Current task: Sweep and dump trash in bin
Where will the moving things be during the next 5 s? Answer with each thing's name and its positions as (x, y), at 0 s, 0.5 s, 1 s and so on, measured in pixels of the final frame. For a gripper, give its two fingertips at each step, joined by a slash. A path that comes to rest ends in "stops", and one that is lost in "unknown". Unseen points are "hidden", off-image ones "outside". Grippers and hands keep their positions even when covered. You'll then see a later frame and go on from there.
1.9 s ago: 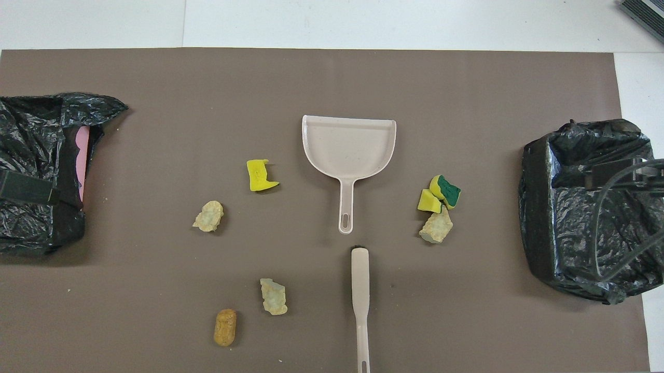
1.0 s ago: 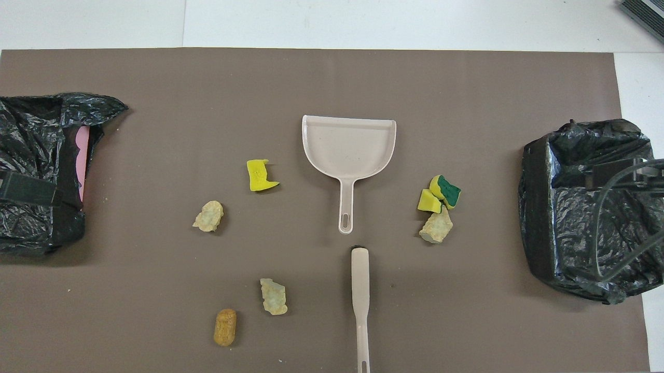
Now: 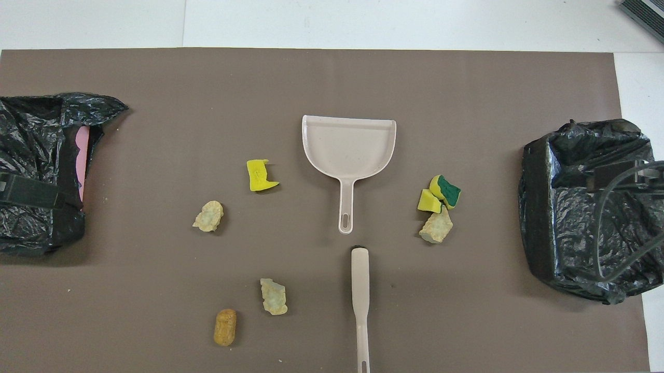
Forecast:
robot's left gripper: (57, 201)/outside (71, 210)/(5, 199) (95, 225)/(31, 212) (144, 235)/(82, 224) (187, 242)/(127, 232) (237, 251)/(181, 243) (258, 259)/(204, 249) (269, 264)/(216, 254) (297, 276)/(246, 267) (331, 306)/(283, 298) (374, 338)/(330, 331)

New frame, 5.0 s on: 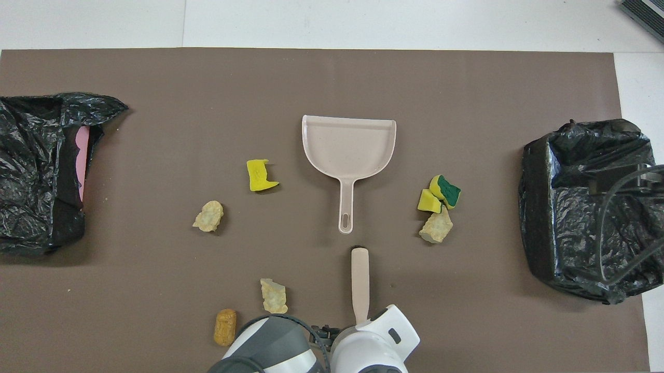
beige hand brush: (360, 309) (360, 309) (360, 309) (364, 309) (351, 306) (308, 325) (265, 341) (233, 349) hidden hidden (232, 332)
robot's left gripper: (373, 335)/(329, 329) (384, 353)/(342, 345) (386, 355)/(347, 350) (371, 351)/(356, 349) (360, 346)/(348, 345) outside outside outside outside (276, 369)/outside (273, 331)/(269, 342)
robot's right gripper: (654, 194)/(594, 188) (654, 194)/(594, 188) (654, 194)/(594, 188) (654, 194)/(594, 188) (654, 194)/(594, 188) (654, 194)/(594, 188) (654, 194)/(594, 188) (645, 193)/(584, 189) (600, 182)/(543, 181) (499, 170)/(448, 170) (414, 185)/(369, 181)

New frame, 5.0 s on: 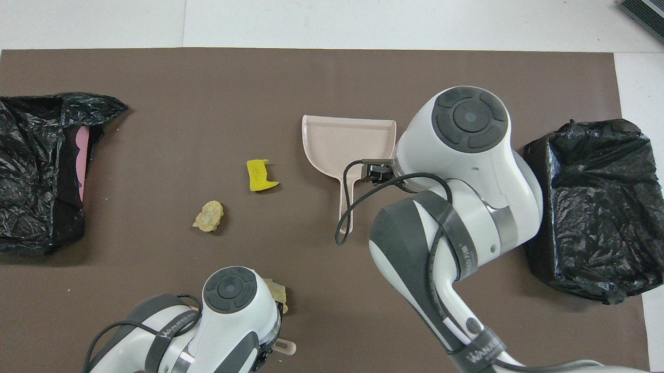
beige dustpan: (349, 157) (349, 157) (349, 157) (349, 154) (351, 145) (359, 137) (370, 158) (379, 176) (375, 185) (362, 194) (349, 197)
beige hand brush: (233, 337) (221, 280) (211, 257) (214, 256) (238, 290) (265, 319) (295, 335) (308, 329) (282, 272) (267, 235) (253, 251)
robot's left gripper: (274, 336)/(270, 347) (263, 276)/(260, 287) (256, 232)/(253, 243) (246, 256)/(242, 267) (268, 290)/(264, 302) (304, 318)/(300, 330) (342, 346)/(340, 359) (351, 335)/(350, 347) (317, 256)/(318, 267) (307, 230)/(307, 241) (296, 269)/(292, 280)
robot's right gripper: (419, 183)/(374, 180) (384, 198)/(342, 193) (362, 209)/(324, 206) (358, 211)/(328, 209) (353, 203)/(340, 201) (389, 188)/(375, 192) (431, 193)/(423, 204) (450, 183)/(446, 196) (442, 185)/(440, 198) (426, 190)/(425, 204) (412, 195)/(410, 208)

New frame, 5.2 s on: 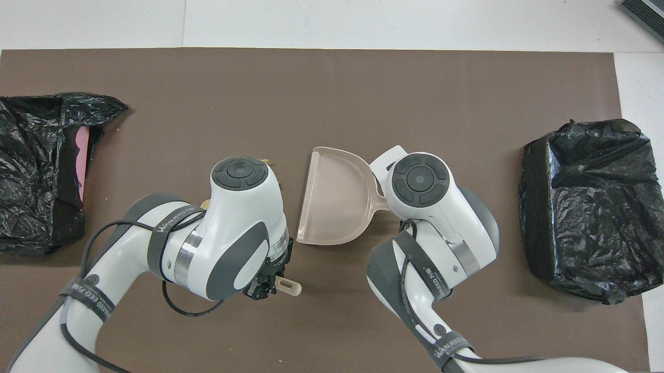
beige dustpan: (345, 198) (329, 202) (322, 203) (322, 203) (322, 202) (324, 199) (325, 202) (324, 207) (324, 208) (324, 208) (329, 202)
beige hand brush: (246, 259) (212, 252) (235, 237) (281, 243) (295, 239) (254, 220) (228, 179) (230, 171) (263, 209) (272, 221) (265, 228)
yellow L-shaped sponge scrap: (260, 175) (260, 175) (260, 175) (276, 158) (275, 153) (275, 153) (275, 153) (275, 153) (302, 169) (311, 175) (317, 171)
brown oblong nugget: hidden (231, 216) hidden (299, 198) (318, 192) (320, 189) (320, 190) (320, 196) (321, 197) (331, 198) (339, 194)
pale oval pastry piece: (209, 213) hidden (239, 198) (277, 181) (280, 181) (281, 184) (281, 184) (281, 184) (294, 205) (303, 211) (305, 206)
pale angular pastry piece: hidden (251, 218) (267, 216) (304, 213) (325, 216) (324, 216) (326, 218) (326, 224) (326, 225) (327, 226) (332, 222)
robot's left gripper: (282, 277)/(276, 288) (235, 282)/(226, 291) (253, 269)/(243, 275) (297, 274)/(286, 277) (316, 274)/(304, 275) (258, 262)/(246, 263) (226, 219)/(214, 218) (220, 207)/(210, 203) (244, 236)/(234, 230) (269, 262)/(258, 257) (269, 262)/(257, 261)
robot's right gripper: (409, 198)/(406, 211) (391, 201)/(389, 214) (384, 205)/(381, 219) (384, 205)/(382, 219) (385, 205)/(382, 218) (385, 205)/(382, 218) (386, 208)/(382, 221) stops

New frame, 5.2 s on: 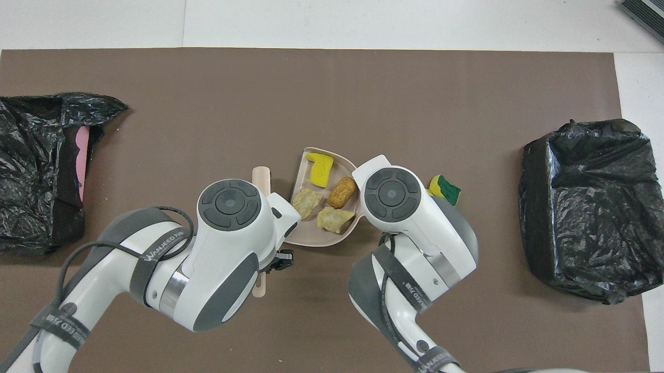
beige dustpan: (332, 200) (384, 180) (497, 170) (607, 195) (647, 206) (648, 210) (650, 213) (656, 212) (655, 213) (659, 215) (662, 216)
beige hand brush: (260, 230) (270, 254) (291, 307) (306, 329) (310, 337) (316, 342) stops
yellow L-shaped sponge scrap: (320, 169) (372, 145) (471, 131) (575, 162) (619, 177) (611, 188) (591, 204) (591, 216) (589, 215) (597, 218) (607, 219)
brown oblong nugget: (341, 192) (396, 172) (503, 160) (611, 181) (655, 187) (646, 193) (623, 207) (637, 211) (626, 215) (623, 236) (626, 255)
pale oval pastry piece: (305, 203) (356, 182) (460, 174) (571, 204) (622, 215) (612, 224) (573, 240) stops
pale angular pastry piece: (334, 220) (388, 201) (496, 194) (610, 218) (659, 223) (656, 226) (644, 234) (659, 240) (654, 240) (653, 246) (633, 242)
robot's left gripper: (267, 266)/(255, 267) (279, 294)/(267, 295) (301, 354)/(289, 356) outside outside outside (343, 364)/(307, 367) (318, 275)/(271, 272) (248, 215)/(196, 210) (140, 192)/(80, 186) (69, 188)/(6, 181)
robot's right gripper: (394, 207)/(391, 220) (461, 190)/(456, 205) (583, 176)/(580, 193) outside outside outside outside outside outside outside outside

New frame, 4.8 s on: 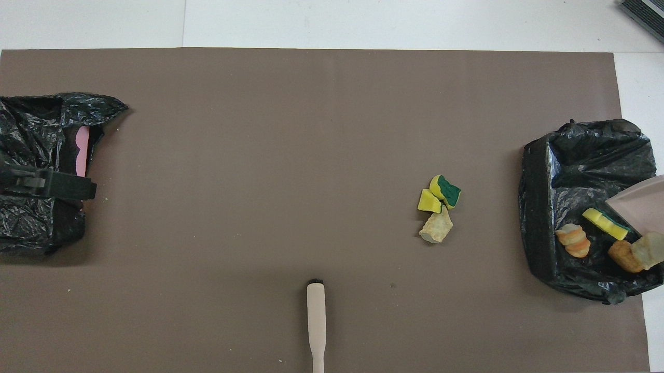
beige dustpan: (662, 216) (661, 216) (632, 209) (554, 181) (471, 154) (402, 144) (352, 147) (321, 146) (314, 146) stops
yellow L-shaped sponge scrap: (605, 223) (610, 214) hidden (614, 210) hidden (617, 210) stops
pale angular pastry piece: (649, 249) (607, 232) hidden (593, 227) hidden (593, 227) stops
robot's left gripper: (85, 190)/(22, 184) (55, 180)/outside (53, 183)/outside (52, 184)/outside (50, 183)/outside (48, 184)/outside (49, 188)/outside (46, 188)/outside (43, 187)/outside (42, 189)/outside (49, 188)/outside
robot's right gripper: outside outside outside (651, 175)/(648, 194) (546, 186)/(535, 201) (450, 198)/(436, 207) (372, 201)/(357, 203) (326, 196)/(312, 197) (323, 195)/(310, 196) (336, 197)/(294, 199) (353, 245)/(306, 248)

